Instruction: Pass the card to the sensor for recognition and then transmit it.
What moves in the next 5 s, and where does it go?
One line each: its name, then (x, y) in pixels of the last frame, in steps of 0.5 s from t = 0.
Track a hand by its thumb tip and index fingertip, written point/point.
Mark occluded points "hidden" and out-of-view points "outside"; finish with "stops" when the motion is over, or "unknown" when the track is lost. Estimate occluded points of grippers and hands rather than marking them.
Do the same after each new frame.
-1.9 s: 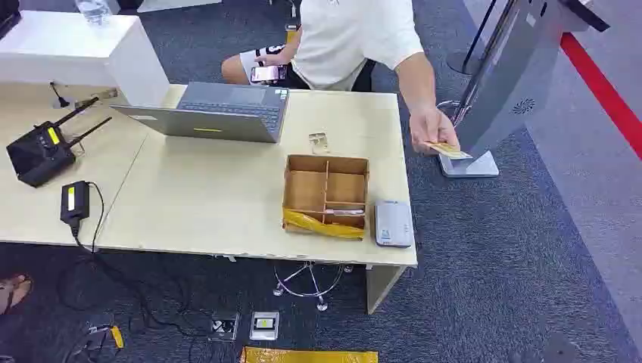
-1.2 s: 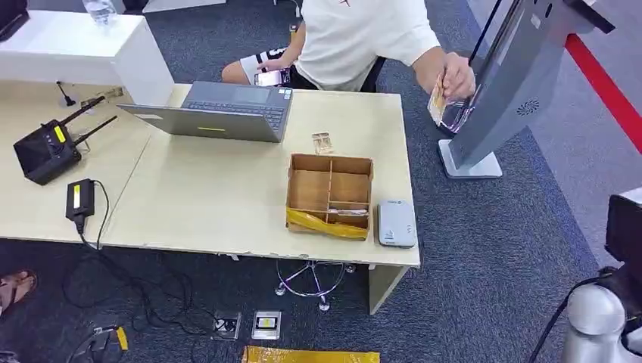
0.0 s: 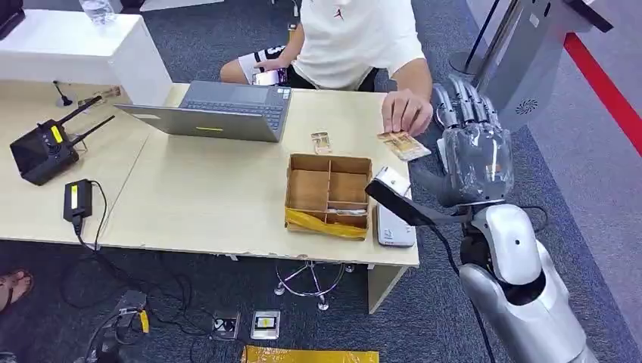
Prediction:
yellow printed card: (404, 145) (407, 157) (411, 153) (410, 173) (436, 197) (445, 210) (430, 209) (415, 208) (415, 197) (435, 172) (456, 147)
right robot hand: (415, 171)/(437, 86) (407, 164)/(418, 102) (411, 151)/(404, 143) (415, 176)/(405, 166) (436, 201)/(432, 192) (443, 215)/(442, 207) (429, 213)/(425, 205) (416, 212)/(409, 204) (415, 201)/(407, 192) (435, 177)/(426, 167) (455, 154)/(445, 141)
left robot hand: (119, 348)/(107, 334) (126, 350)/(112, 333) (125, 352)/(111, 337) (120, 359)/(104, 348) outside outside outside outside outside outside outside
human hand on the right: (387, 129)/(396, 132) (391, 149)/(400, 152) (395, 145)/(402, 154) (389, 140)/(393, 155) (383, 151)/(389, 167) (379, 158)/(386, 174) (379, 158)/(386, 175) (378, 159)/(385, 176) (379, 155)/(385, 172) (380, 145)/(385, 160) (381, 135)/(385, 148)

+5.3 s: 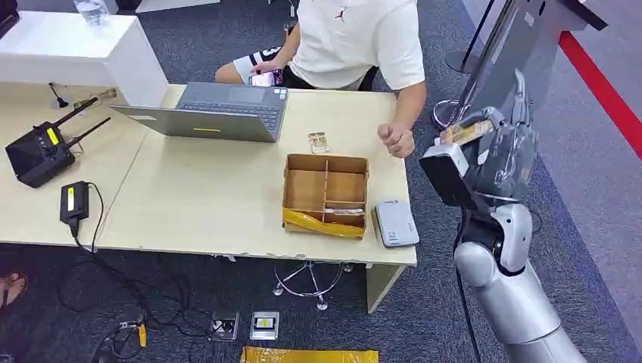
yellow printed card: (468, 131) (408, 101) (395, 107) (328, 102) (313, 111) hidden hidden hidden hidden hidden hidden
right robot hand: (466, 139)/(456, 125) (411, 105)/(402, 93) (401, 110)/(395, 97) (377, 136)/(396, 81) (330, 199)/(337, 131) (315, 216)/(309, 152) (324, 217)/(322, 160) (332, 220)/(331, 164) (339, 222)/(338, 167) (346, 225)/(345, 171) (347, 226)/(345, 188)
left robot hand: outside (136, 342)/(121, 327) (140, 341)/(127, 326) (134, 352)/(121, 338) outside outside (123, 355)/(109, 342) stops
human hand on the right: (381, 128)/(385, 141) (367, 87)/(382, 105) (367, 101)/(380, 119) (326, 102)/(319, 119) (315, 108)/(307, 132) (314, 108)/(309, 135) (306, 115)/(295, 136) (303, 117)/(291, 138) stops

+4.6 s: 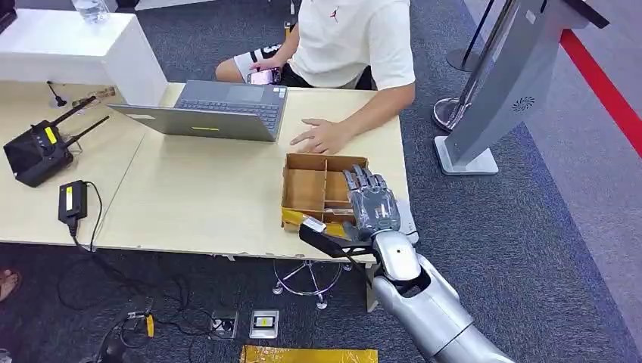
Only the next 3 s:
pale printed card: (343, 211) (343, 211) (345, 213) (346, 215) (348, 168) (346, 130) (336, 124)
right robot hand: (347, 226)/(346, 171) (347, 226)/(345, 192) (348, 223)/(344, 210) (348, 223)/(345, 211) (355, 177)/(353, 164) (356, 139)/(356, 124) (342, 132)/(340, 112)
left robot hand: (125, 353)/(111, 338) (125, 353)/(111, 338) (125, 353)/(111, 338) (125, 353)/(111, 338) (125, 353)/(111, 338) (128, 349)/(114, 334) (137, 333)/(123, 317)
human hand on the right: (302, 120)/(291, 142) (302, 120)/(291, 142) (302, 120)/(291, 143) (302, 120)/(291, 144) (316, 107)/(306, 128) (329, 98)/(321, 116) (339, 105)/(334, 121)

